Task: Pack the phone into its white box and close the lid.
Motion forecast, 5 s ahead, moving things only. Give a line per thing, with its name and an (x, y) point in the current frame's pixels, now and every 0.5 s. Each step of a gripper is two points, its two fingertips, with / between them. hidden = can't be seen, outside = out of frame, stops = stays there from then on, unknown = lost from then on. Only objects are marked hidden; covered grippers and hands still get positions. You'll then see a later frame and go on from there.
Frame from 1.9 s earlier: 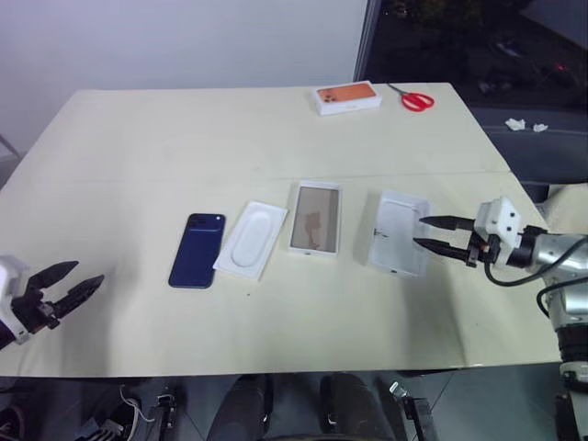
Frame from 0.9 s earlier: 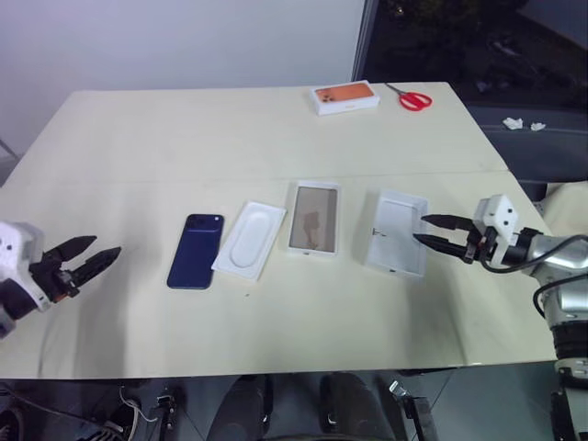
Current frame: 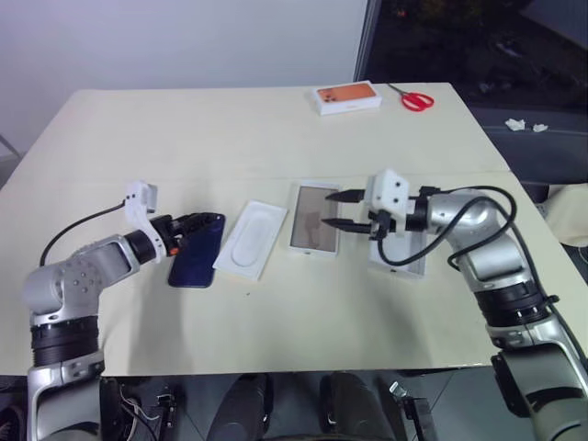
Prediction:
left gripper: (210, 214)/(220, 218) (222, 217)/(229, 220) (234, 219)/(239, 223) (246, 221)/(248, 224) (240, 228)/(241, 231) (237, 231)/(237, 234) (232, 225)/(230, 229) (238, 226)/(234, 230) (241, 228)/(237, 233) (244, 230)/(240, 235) (249, 236)/(247, 239)
right gripper: (324, 198)/(321, 220) (317, 205)/(315, 221) (310, 213)/(309, 222) (304, 220)/(304, 222) stops

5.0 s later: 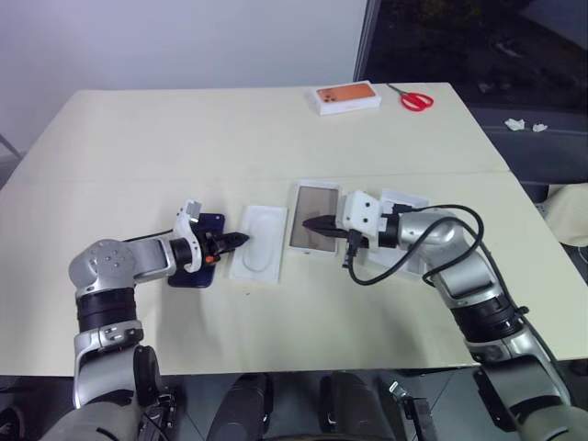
white insert tray: (259, 243) (260, 242) (243, 224) (224, 207) (221, 204) (226, 200) (236, 202) (288, 222) (292, 237) (298, 239) (297, 239)
white box base: (315, 219) (315, 219) (315, 219) (315, 219) (312, 220) (306, 231) (301, 241) stops
left gripper: (249, 236)/(247, 239) (246, 234)/(245, 237) (227, 220)/(225, 221) (206, 203)/(204, 206) (203, 200)/(201, 203) (208, 198)/(206, 199) (218, 198)/(216, 201) (268, 219)/(267, 221) (280, 222)/(277, 226) (271, 215)/(267, 220) (220, 215)/(233, 223)
right gripper: (302, 222)/(302, 225) (302, 221)/(302, 224) (300, 225)/(300, 228) (294, 239)/(291, 266) (303, 247)/(302, 253) (301, 262)/(299, 267) (288, 253)/(288, 286) (340, 222)/(336, 255) (338, 216)/(333, 248) (318, 207)/(312, 234) (291, 242)/(289, 251)

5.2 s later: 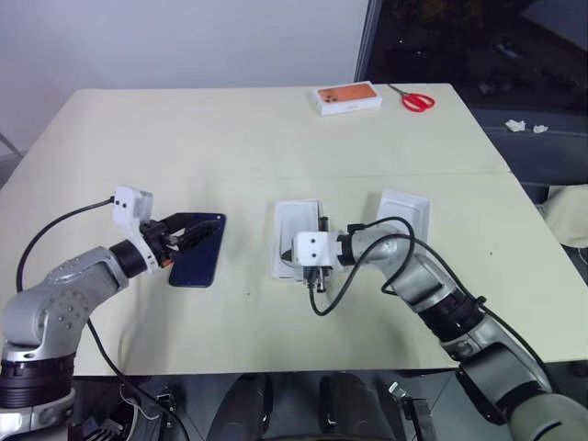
left gripper: (200, 215)/(220, 224) (200, 208)/(222, 217) (186, 210)/(208, 216) (162, 218)/(180, 220) (159, 236)/(161, 239) (174, 242)/(172, 246) (190, 240)/(187, 245) (203, 242)/(197, 251) (204, 247)/(199, 254) (202, 256)/(199, 259) (195, 251)/(193, 255)
right gripper: (280, 255)/(280, 258) (292, 258)/(292, 261) (289, 249)/(289, 252) (276, 226)/(276, 229) (227, 235)/(227, 238) (211, 246)/(211, 249) (213, 246)/(213, 250) (214, 245)/(214, 249) (214, 245)/(214, 249) (214, 241)/(213, 245) (224, 224)/(223, 233)

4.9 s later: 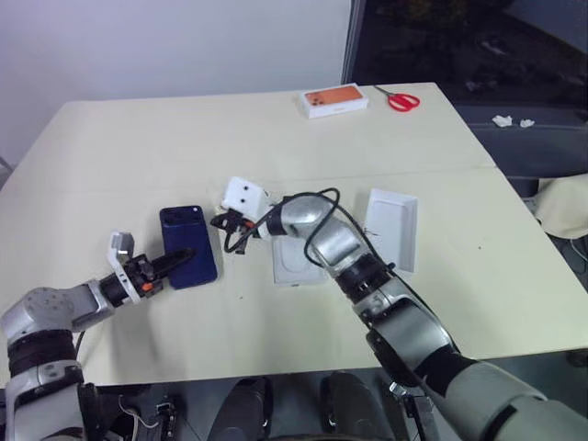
dark blue phone: (187, 246) (188, 246) (195, 246) (198, 246) (196, 245) (187, 244) (177, 237) (177, 229) (203, 221) (236, 231) (252, 235)
white insert tray: (298, 243) (298, 243) (297, 242) (296, 241) (283, 239) (261, 237) (256, 236) stops
white box base: (298, 244) (298, 244) (297, 244) (296, 242) (283, 240) (261, 238) (256, 238) stops
left gripper: (195, 252)/(192, 255) (198, 248)/(195, 252) (204, 250)/(201, 253) (206, 249)/(203, 252) (204, 248)/(201, 251) (195, 247)/(193, 251) (187, 241)/(184, 244) (186, 233)/(184, 237) (211, 226)/(209, 229) (241, 235)/(238, 238) (251, 231)/(244, 238)
right gripper: (211, 220)/(210, 223) (274, 243)/(272, 270) (292, 264)/(293, 288) (292, 268)/(292, 283) (281, 266)/(279, 280) (257, 262)/(252, 284) (255, 240)/(248, 271) (255, 231)/(253, 240) (260, 221)/(259, 225) (300, 204)/(299, 208) (316, 199)/(315, 202)

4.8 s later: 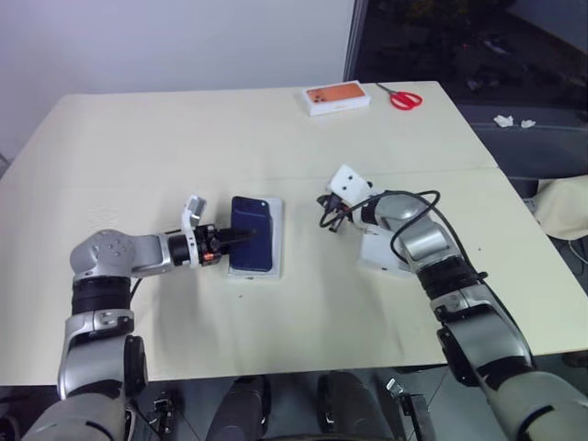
dark blue phone: (251, 233) (253, 236) (256, 238) (264, 238) (278, 239) (308, 240) (337, 242) (341, 243) (334, 240) stops
white box base: (254, 239) (254, 239) (256, 239) (264, 239) (278, 240) (308, 241) (337, 243) (341, 243) (335, 241) stops
white box lid with phone picture: (390, 232) (390, 232) (391, 233) (396, 234) (401, 235) (417, 237) (432, 238) (432, 238) (433, 233) stops
left gripper: (256, 233)/(250, 239) (244, 226)/(234, 236) (226, 220)/(217, 226) (237, 233)/(233, 238) (254, 245)/(253, 250) (283, 245)/(282, 249) (312, 244)/(311, 248) (309, 244)/(308, 248) (251, 221)/(268, 235) (226, 218)/(246, 238) (232, 222)/(251, 243)
right gripper: (318, 198)/(317, 201) (313, 200)/(312, 203) (308, 206)/(307, 208) (302, 223)/(301, 225) (304, 237)/(303, 240) (334, 239)/(334, 242) (365, 242)/(364, 244) (378, 244)/(377, 247) (398, 212)/(383, 240) (418, 216)/(393, 240) (422, 231)/(393, 246)

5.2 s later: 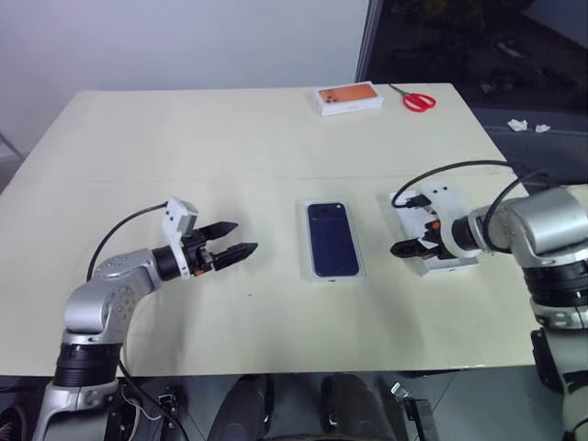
white box lid with phone picture: (433, 232) (426, 228) (369, 160) (294, 171) (274, 230) (286, 231) (298, 232) (308, 234) (312, 239) (316, 244) (316, 244)
left gripper: (239, 224)/(258, 244) (238, 221)/(260, 241) (225, 209)/(248, 227) (209, 188)/(234, 208) (233, 215)/(248, 226) (258, 221)/(268, 229) (282, 228)/(287, 232) (290, 234)/(292, 237) (274, 246)/(277, 249) (258, 258)/(261, 261) (279, 250)/(281, 253)
right gripper: (419, 237)/(390, 250) (411, 241)/(402, 244) (354, 175)/(349, 171) (294, 182)/(290, 175) (273, 242)/(268, 236) (297, 231)/(291, 223) (322, 219)/(314, 210) (348, 211)/(341, 204) (348, 215)/(344, 213) (347, 219)/(347, 221) (345, 223)/(345, 226)

